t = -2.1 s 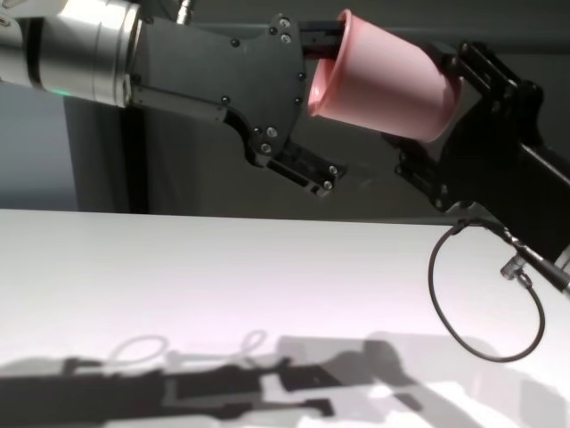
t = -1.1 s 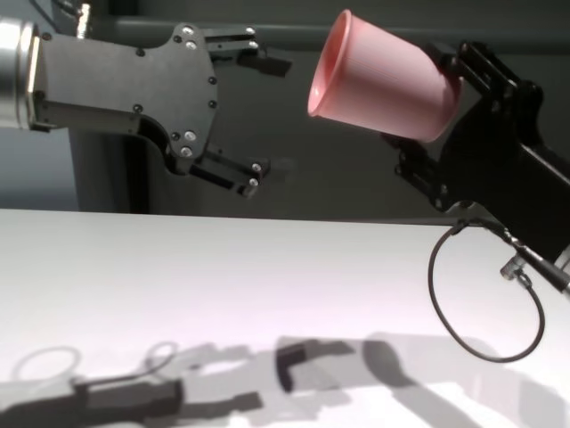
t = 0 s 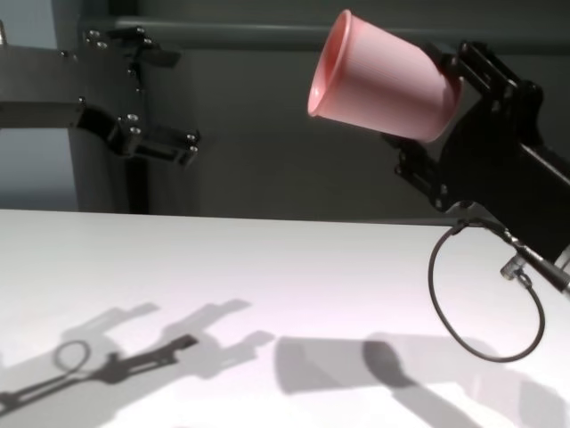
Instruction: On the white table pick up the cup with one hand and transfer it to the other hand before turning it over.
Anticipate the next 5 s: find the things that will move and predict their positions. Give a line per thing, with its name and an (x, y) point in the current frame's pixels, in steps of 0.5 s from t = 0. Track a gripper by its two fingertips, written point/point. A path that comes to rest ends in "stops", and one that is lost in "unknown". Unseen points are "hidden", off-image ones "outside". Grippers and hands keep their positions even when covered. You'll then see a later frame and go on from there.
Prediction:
pink plastic cup: (386, 79) (386, 79) (386, 79) (386, 79) (386, 79) (386, 79) (386, 79) (386, 79) (386, 79) (386, 79) (425, 87)
robot's left gripper: (184, 53)/(220, 128) (163, 65)/(211, 130) (140, 84)/(197, 142) (128, 99)/(190, 151) (127, 120)/(192, 171) (136, 148)/(200, 198) (150, 168)/(212, 219) (158, 170)/(219, 223) stops
robot's right gripper: (427, 53)/(392, 125) (427, 53)/(392, 125) (427, 53)/(392, 125) (427, 53)/(392, 125) (427, 53)/(392, 125) (427, 53)/(392, 125) (427, 53)/(392, 125) (427, 53)/(392, 125) (427, 53)/(392, 125) (430, 55)/(396, 127) (455, 61)/(425, 132)

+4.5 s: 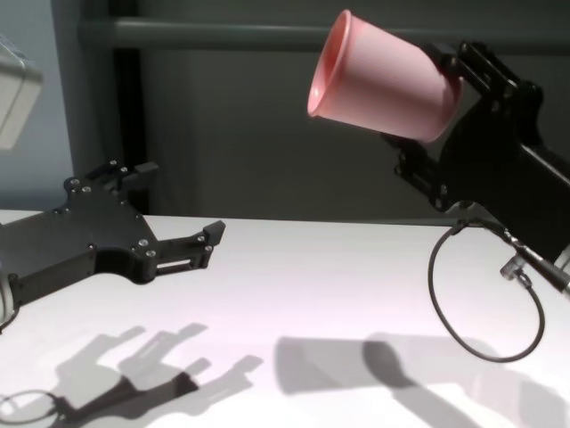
pink plastic cup: (386, 79) (425, 87) (465, 95) (495, 104) (483, 119) (471, 133) (468, 149) (463, 174) (453, 205) (433, 232) (415, 259)
robot's right gripper: (430, 55)/(396, 127) (455, 61)/(425, 132) (498, 59)/(481, 130) (519, 63)/(524, 129) (509, 70)/(534, 128) (485, 78)/(523, 127) (476, 95)/(519, 136) (470, 128)/(517, 159) (447, 164)/(499, 183) (419, 193)/(473, 203) (397, 224)/(451, 228)

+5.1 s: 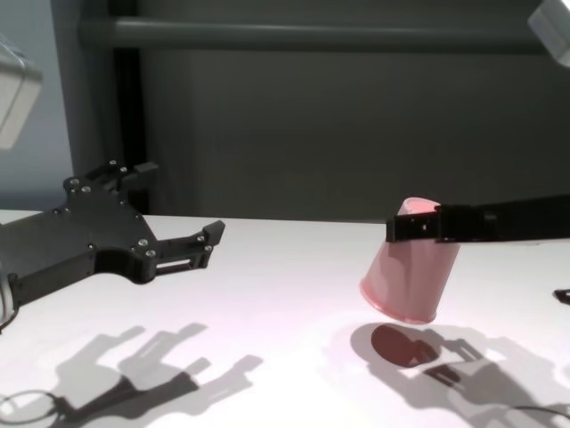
pink plastic cup: (411, 265) (403, 287) (394, 309) (397, 315) (401, 320) stops
robot's right gripper: (393, 231)/(446, 233) (376, 260)/(428, 256) (373, 279)/(425, 272) (375, 289)/(427, 282) (373, 294)/(431, 286) (369, 295)/(437, 286) (368, 292)/(437, 283) (368, 267)/(438, 258) (383, 209)/(454, 206) (431, 167)/(503, 169) (482, 182)/(551, 180)

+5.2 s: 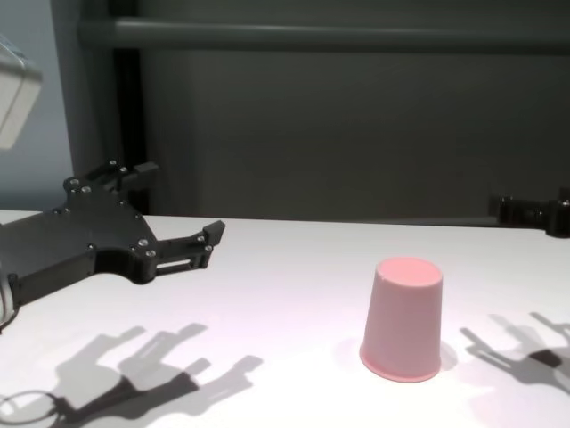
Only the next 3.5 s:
robot's right gripper: (492, 197)/(560, 194) (492, 242)/(557, 240) (479, 277)/(543, 275) stops

